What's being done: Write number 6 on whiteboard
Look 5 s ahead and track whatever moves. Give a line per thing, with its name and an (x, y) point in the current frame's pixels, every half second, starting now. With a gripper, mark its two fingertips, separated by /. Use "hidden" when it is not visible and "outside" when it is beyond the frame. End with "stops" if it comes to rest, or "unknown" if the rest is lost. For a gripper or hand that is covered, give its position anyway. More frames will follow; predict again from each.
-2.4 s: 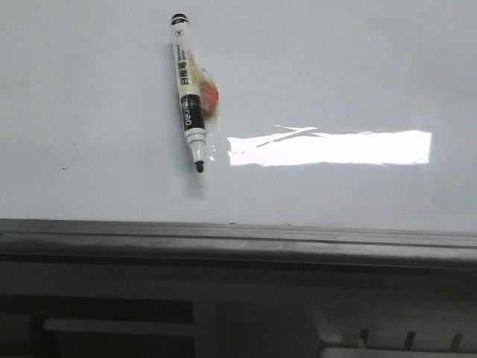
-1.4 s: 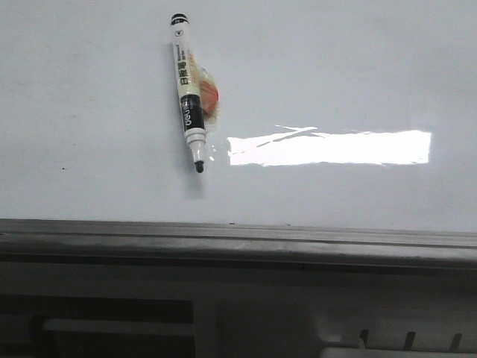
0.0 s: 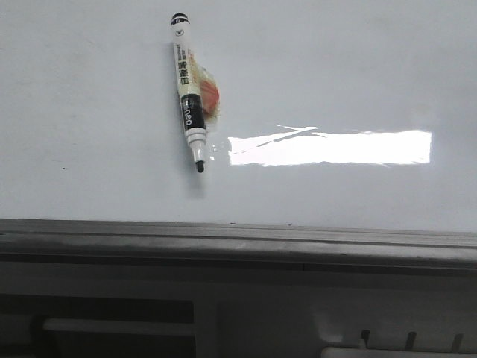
whiteboard marker with taped red magnet: (192, 94) (192, 94) (193, 96) (229, 123) (237, 202) (244, 167) (244, 167) (235, 190) (237, 175) (326, 122) (404, 26)
left gripper: outside (176, 91)/(125, 116) (203, 124)/(170, 134) (208, 192)/(191, 166) (163, 273)/(171, 220) (182, 237)/(185, 188) (182, 237)/(185, 188) (169, 259)/(174, 207) (182, 251)/(188, 171) (143, 75)/(134, 7) outside
right gripper: outside outside outside outside outside (433, 138)/(411, 99) (270, 140)/(277, 125) (211, 166)/(226, 160) (207, 148)/(223, 150) (297, 116)/(312, 116) outside

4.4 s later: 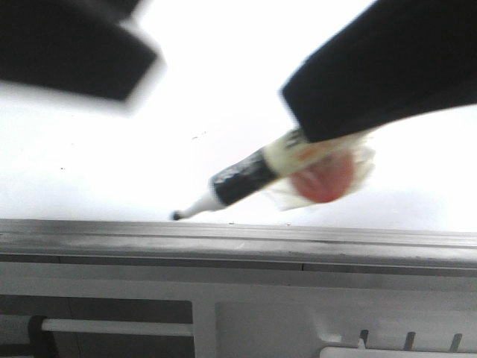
whiteboard marker with taped red magnet: (312, 148) (386, 19) (474, 55) (429, 31) (384, 8) (380, 46) (386, 99) (406, 137) (413, 102) (376, 91) hidden
right gripper: (297, 116)/(312, 116) outside outside outside outside outside outside (388, 115)/(399, 114) (397, 79)/(408, 81) (359, 70)/(370, 71) outside

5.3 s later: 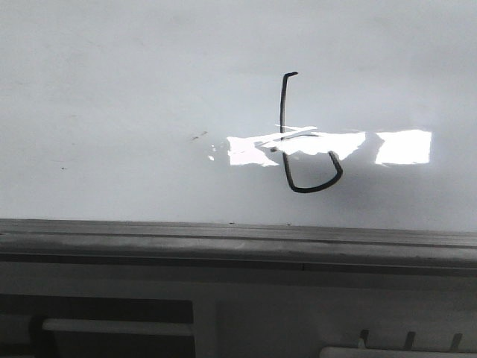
whiteboard marker with taped red magnet: hidden hidden (319, 139) (308, 138) (289, 135) (276, 118) (272, 77) (184, 64) (171, 99) (180, 106) (176, 105)
left gripper: outside outside (241, 252)/(243, 160) (247, 246)/(241, 160) (256, 236)/(237, 160) (265, 207)/(236, 149) (274, 149)/(239, 121) (204, 113)/(172, 110) (195, 138)/(164, 139) (204, 145)/(172, 149) (204, 141)/(165, 146)
right gripper: outside outside (289, 110)/(306, 110) (274, 109)/(294, 110) (248, 107)/(276, 109) (233, 106)/(265, 108) outside outside outside outside outside

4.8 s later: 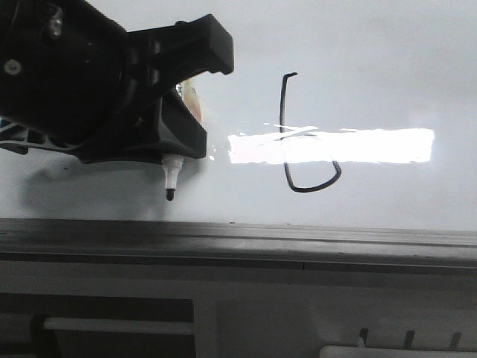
whiteboard marker with taped red magnet: (179, 106) (173, 104) (168, 107) stops
left gripper: (202, 144)/(170, 148) (206, 136)/(158, 143) (222, 122)/(149, 139) (135, 54)/(83, 60) outside outside outside outside outside outside outside

